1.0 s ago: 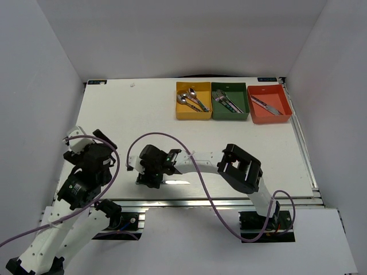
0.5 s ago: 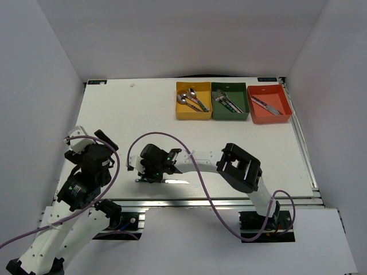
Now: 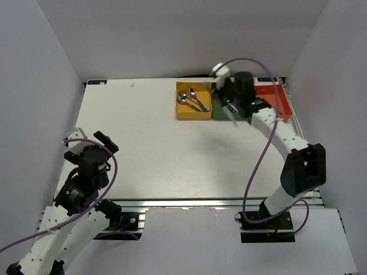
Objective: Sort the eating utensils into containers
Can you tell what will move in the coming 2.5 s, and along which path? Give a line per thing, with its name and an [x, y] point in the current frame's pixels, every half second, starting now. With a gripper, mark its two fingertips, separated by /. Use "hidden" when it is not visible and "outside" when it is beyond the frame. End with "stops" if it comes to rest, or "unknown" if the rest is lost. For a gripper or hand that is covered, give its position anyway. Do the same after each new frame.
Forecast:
table knife with green handle: [220, 104] [261, 96] [265, 101] [266, 104] stops
robot's left gripper: [88, 149]/[107, 137] [92, 147]/[111, 136] [93, 147]/[113, 136] [94, 146]/[114, 136] [93, 146]/[113, 136] [95, 137]/[114, 127]
robot's right gripper: [211, 95]/[212, 95] [251, 78]/[252, 78] [262, 87]/[263, 87] [253, 92]/[267, 83] [252, 67]/[272, 64] [248, 127]/[267, 128]

